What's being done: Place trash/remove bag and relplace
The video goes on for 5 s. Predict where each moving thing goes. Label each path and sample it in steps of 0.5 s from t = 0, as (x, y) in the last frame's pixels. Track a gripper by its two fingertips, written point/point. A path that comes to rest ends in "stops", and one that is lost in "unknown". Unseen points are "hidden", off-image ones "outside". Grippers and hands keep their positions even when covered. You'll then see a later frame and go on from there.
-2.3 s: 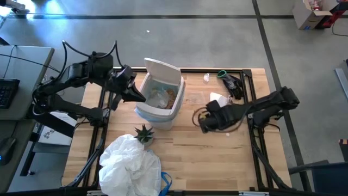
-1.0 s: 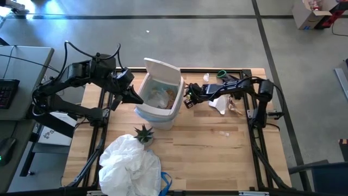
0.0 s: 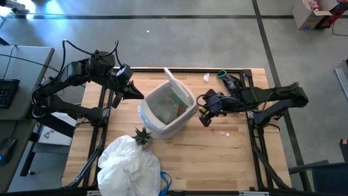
white trash bin with lid: (167, 107) (167, 108) (169, 107) (170, 105) (171, 103) (172, 103) (172, 103) (170, 96) (164, 91) stops
clear plastic wrapper: (193, 108) (179, 116) (173, 116) (172, 109) (171, 106) hidden hidden hidden hidden hidden hidden
robot's left gripper: (144, 97)/(144, 97) (144, 96)/(144, 96) (145, 96)/(145, 96) (144, 96)/(144, 96) (144, 96)/(144, 96) (142, 98)/(142, 98) (148, 97)/(148, 97) (147, 98)/(147, 98) (142, 98)/(142, 98) (137, 94)/(137, 94) (137, 99)/(137, 99)
robot's right gripper: (199, 110)/(199, 110) (189, 128)/(189, 128) (171, 110)/(171, 110) (180, 102)/(181, 101) (179, 103)/(182, 98) (188, 127)/(191, 121) (198, 127)/(202, 123) (189, 119)/(193, 116) (189, 106)/(193, 103) (195, 108)/(199, 105) (212, 114)/(216, 111)

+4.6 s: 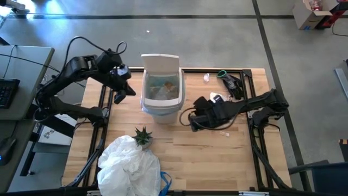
crumpled brown wrapper: (233, 106) (233, 106) (233, 106) (233, 106) (233, 106) (233, 106) (232, 107) (232, 107) (227, 101) (221, 94) (207, 90)
robot's left gripper: (135, 94)/(135, 94) (141, 100)/(141, 100) (160, 114)/(160, 114) (166, 118)/(166, 118) (167, 120)/(167, 120) (165, 121)/(165, 121) (165, 121)/(165, 121) (165, 121)/(165, 121) (165, 120)/(165, 120) (164, 120)/(164, 120) (158, 114)/(158, 114)
robot's right gripper: (198, 108)/(202, 105) (217, 117)/(221, 115) (233, 118)/(238, 117) (238, 109)/(242, 109) (236, 108)/(240, 108) (228, 107)/(232, 108) (228, 103)/(232, 104) (228, 110)/(232, 111) (230, 110)/(231, 110) (229, 100)/(229, 100) (208, 92)/(208, 92)

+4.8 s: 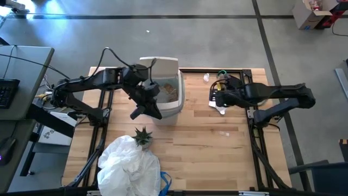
crumpled brown wrapper: (218, 90) (190, 90) (177, 90) (174, 90) (171, 90) (169, 91) (167, 94) stops
robot's left gripper: (161, 118)/(161, 118) (154, 110)/(154, 110) (152, 113)/(152, 113) (151, 114)/(151, 114) (151, 114)/(151, 114) (151, 114)/(151, 114) (151, 117)/(151, 117) (148, 122)/(148, 122) (158, 129)/(158, 129) (169, 137)/(169, 137) (164, 143)/(164, 143)
robot's right gripper: (219, 92)/(219, 92) (189, 93)/(189, 93) (169, 93)/(169, 93) (167, 87)/(167, 87) (166, 89)/(167, 87) (165, 94)/(168, 92) (170, 90)/(173, 87) (170, 91)/(173, 88) (189, 123)/(193, 119) (204, 130)/(210, 127) (188, 133)/(193, 130)

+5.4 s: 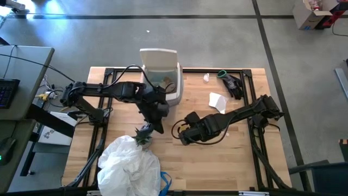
white trash bin with lid: (161, 84) (161, 79) stops
crumpled brown wrapper: (165, 86) (165, 81) stops
small crumpled white wad: (207, 78) (207, 78) (207, 78) (207, 78) (207, 78) (207, 78) (207, 78) hidden hidden (188, 93) (173, 80)
robot's left gripper: (163, 133)/(163, 133) (162, 122)/(162, 122) (173, 131)/(173, 131) (178, 141)/(178, 141) (162, 124)/(162, 124) (151, 119)/(151, 119) (146, 119)/(146, 119) (145, 117)/(145, 117) (143, 114)/(143, 114) (138, 107)/(138, 107) (138, 105)/(138, 105)
robot's right gripper: (188, 131)/(193, 128) (191, 132)/(196, 128) (210, 143)/(216, 140) (212, 139)/(218, 138) (211, 105)/(216, 105) (214, 82)/(218, 83) (203, 78)/(209, 78) (206, 82)/(208, 82) (204, 89)/(204, 89) (192, 99)/(192, 99) (172, 82)/(172, 82)

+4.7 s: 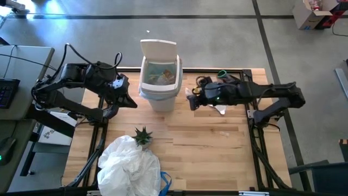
small crumpled white wad: (188, 93) (163, 72) hidden (162, 79) stops
robot's left gripper: (137, 106)/(137, 106) (138, 105)/(138, 105) (138, 109)/(138, 109) (138, 109)/(138, 109) (139, 109)/(139, 109) (149, 119)/(149, 119) (163, 121)/(163, 121) (167, 124)/(167, 124) (165, 124)/(165, 124) (166, 120)/(166, 120) (167, 118)/(167, 118)
robot's right gripper: (188, 97)/(188, 97) (164, 78)/(164, 78) (161, 71)/(165, 69) (166, 77)/(171, 74) (191, 96)/(198, 92) (206, 125)/(212, 122) (215, 132)/(222, 131) (223, 123)/(228, 125) (224, 113)/(228, 116) (221, 112)/(224, 116) (220, 108)/(223, 112)

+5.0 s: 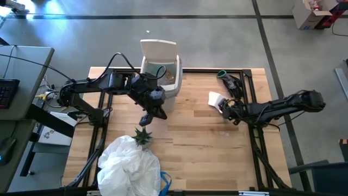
white and grey packet: (217, 101) (215, 98) (215, 98) (207, 100) (209, 101) (208, 95) (206, 89) (200, 81) (187, 68) (202, 99) (206, 107)
robot's left gripper: (167, 118)/(167, 118) (167, 118)/(167, 118) (166, 118)/(166, 118) (166, 117)/(166, 117) (166, 117)/(166, 117) (162, 114)/(162, 114) (154, 108)/(154, 108) stops
robot's right gripper: (220, 108)/(223, 112) (218, 106)/(221, 110) (221, 109)/(221, 110) (214, 107)/(214, 107) (214, 104)/(214, 104) (215, 94)/(215, 94) (214, 78)/(214, 78) (197, 66)/(197, 66) (183, 53)/(183, 53) (164, 49)/(164, 49) (201, 83)/(201, 83)

